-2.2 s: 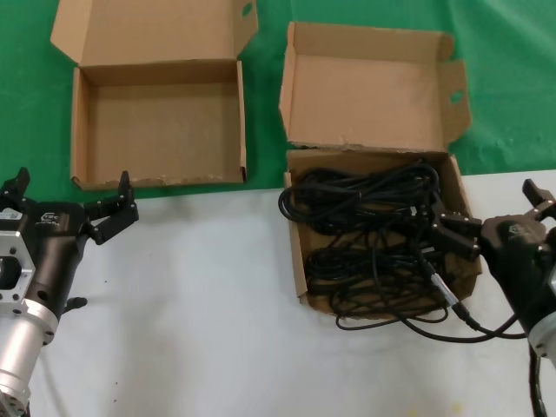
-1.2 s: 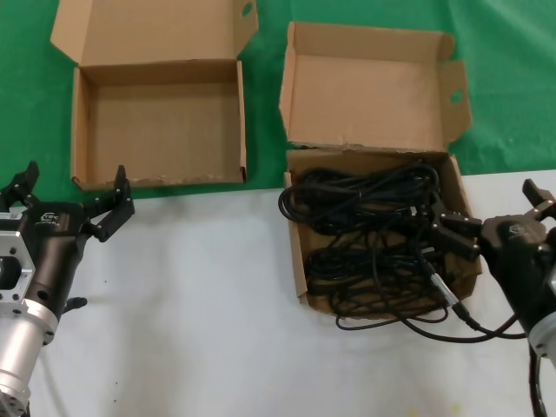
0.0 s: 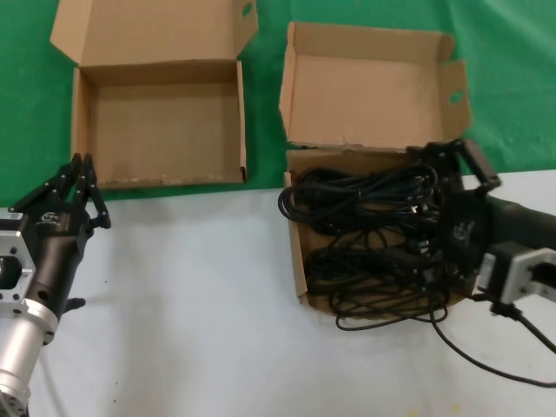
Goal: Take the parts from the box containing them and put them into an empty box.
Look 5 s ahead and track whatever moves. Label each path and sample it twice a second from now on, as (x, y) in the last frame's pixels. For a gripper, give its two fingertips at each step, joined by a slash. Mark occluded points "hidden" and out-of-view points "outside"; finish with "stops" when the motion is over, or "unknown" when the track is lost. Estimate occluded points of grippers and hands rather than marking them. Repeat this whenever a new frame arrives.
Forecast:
bundled black power cable: (360, 193) (360, 193) (360, 193) (360, 193) (333, 152) (306, 111) (205, 88) (177, 91) (163, 116) stops
robot's right gripper: (390, 255)/(409, 157) (380, 248)/(372, 160) (363, 230)/(354, 161) (349, 212)/(345, 175) (345, 194)/(344, 178) (292, 125)/(290, 110) (197, 99)/(194, 84) (171, 80)/(169, 65) (233, 30)/outside (321, 62)/outside (327, 89)/outside

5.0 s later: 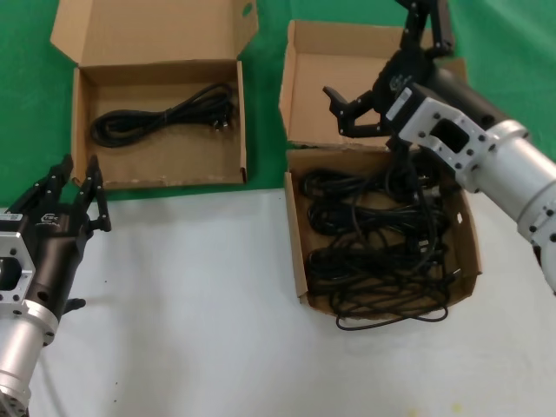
robot's left gripper: (74, 157)/(88, 157) (58, 160)/(101, 162) (38, 167)/(115, 169) (27, 173)/(121, 175) stops
robot's right gripper: (327, 89)/outside (339, 113)/(412, 34) (360, 135)/(444, 75) (389, 161)/(479, 121) (423, 191)/(513, 172) (430, 198)/(521, 183) stops

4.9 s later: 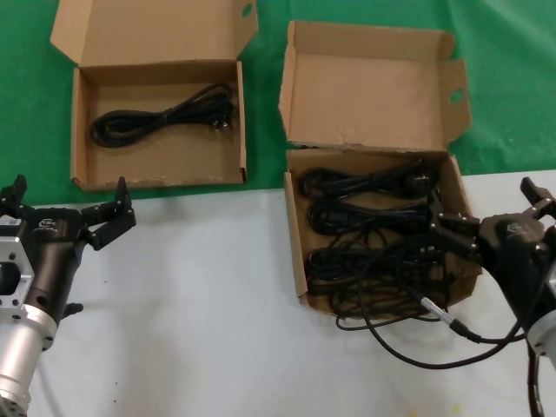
robot's left gripper: (24, 175)/(122, 178) (24, 175)/(122, 178) (24, 175)/(122, 178) (24, 175)/(122, 178) (24, 175)/(122, 178) (24, 175)/(122, 178) (24, 175)/(122, 178) (24, 175)/(122, 178) (24, 175)/(122, 178) (36, 171)/(114, 172) (28, 174)/(119, 176)
robot's right gripper: (430, 198)/(521, 183) (430, 198)/(521, 183) (430, 198)/(521, 183) (430, 198)/(521, 183) (430, 198)/(521, 183) (430, 198)/(521, 183) (430, 198)/(521, 183) (430, 198)/(521, 183) (430, 198)/(521, 183) (441, 188)/(500, 178) (438, 190)/(506, 179)

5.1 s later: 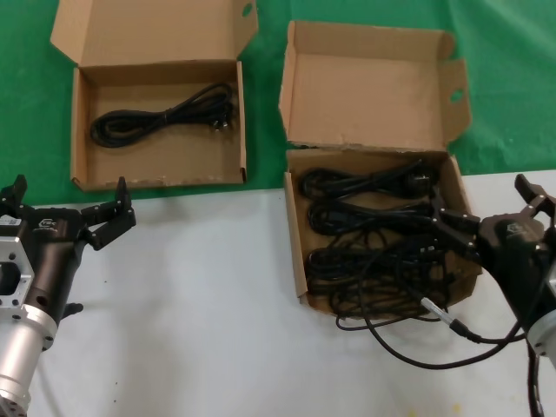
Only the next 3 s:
robot's right gripper: (436, 191)/(508, 180) (431, 196)/(518, 182) stops

